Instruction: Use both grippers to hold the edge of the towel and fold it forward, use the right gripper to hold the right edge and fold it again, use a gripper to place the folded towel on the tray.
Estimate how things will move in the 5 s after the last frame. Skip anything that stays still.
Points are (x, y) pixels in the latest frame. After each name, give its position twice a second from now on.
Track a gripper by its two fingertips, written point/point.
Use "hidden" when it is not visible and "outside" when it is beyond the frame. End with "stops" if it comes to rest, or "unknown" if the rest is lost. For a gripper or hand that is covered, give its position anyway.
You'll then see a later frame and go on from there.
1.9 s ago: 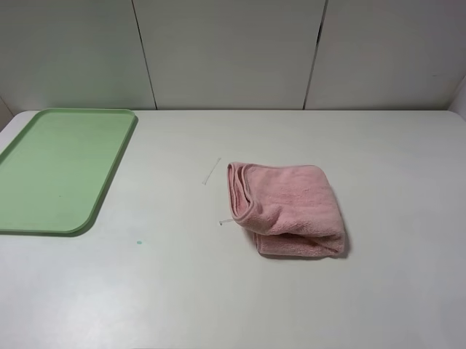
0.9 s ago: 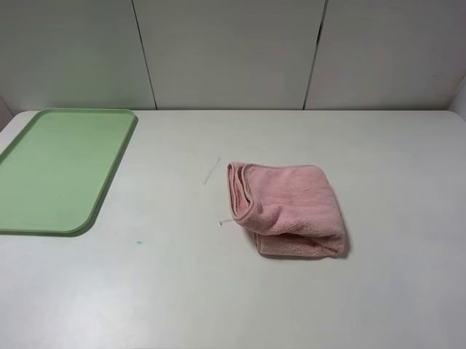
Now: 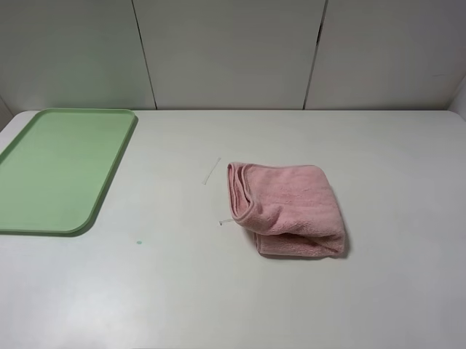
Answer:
left gripper: outside (38, 223)/(8, 230) (108, 217)/(48, 225) (174, 204)/(114, 202) (224, 199)/(162, 198) (256, 207)/(196, 203) (264, 217)/(206, 211) (277, 228)/(220, 219) (278, 236)/(224, 225) (279, 241)/(227, 229) (278, 240)/(232, 228)

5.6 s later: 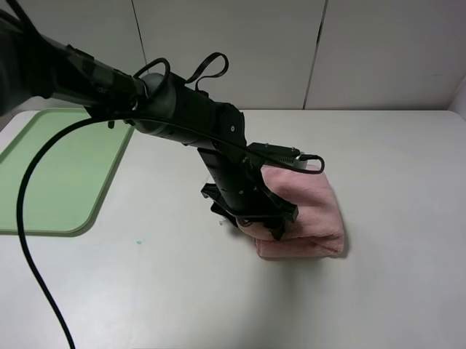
pink towel: (291, 210) (291, 211) (284, 210) (254, 200) (221, 187) (184, 172) (148, 158) (111, 144) (88, 135) (67, 122) (47, 109)
left gripper: (278, 239)/(237, 227) (272, 237)/(246, 228) (259, 231)/(246, 225) (229, 215)/(216, 209) (196, 198)/(185, 193) (162, 180)/(151, 175) (128, 162)/(117, 156) (88, 150)/(77, 144) (61, 144)/(50, 139) (44, 131)/(32, 125) (27, 118)/(15, 112)

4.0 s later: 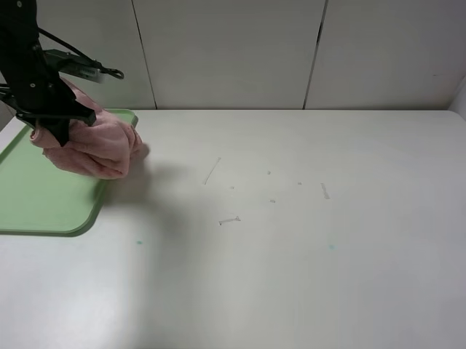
pink towel: (90, 136) (69, 123) (49, 110) (48, 121) (54, 140) (59, 157) (57, 160) (55, 165) (53, 170) stops
left gripper: (63, 145)/(51, 140) (46, 132)/(34, 126) (29, 119)/(17, 113) (28, 133)/(16, 127) (33, 155)/(21, 150) (37, 175)/(24, 170) (32, 173)/(18, 168) (24, 171)/(10, 165) (17, 168)/(2, 162) outside outside

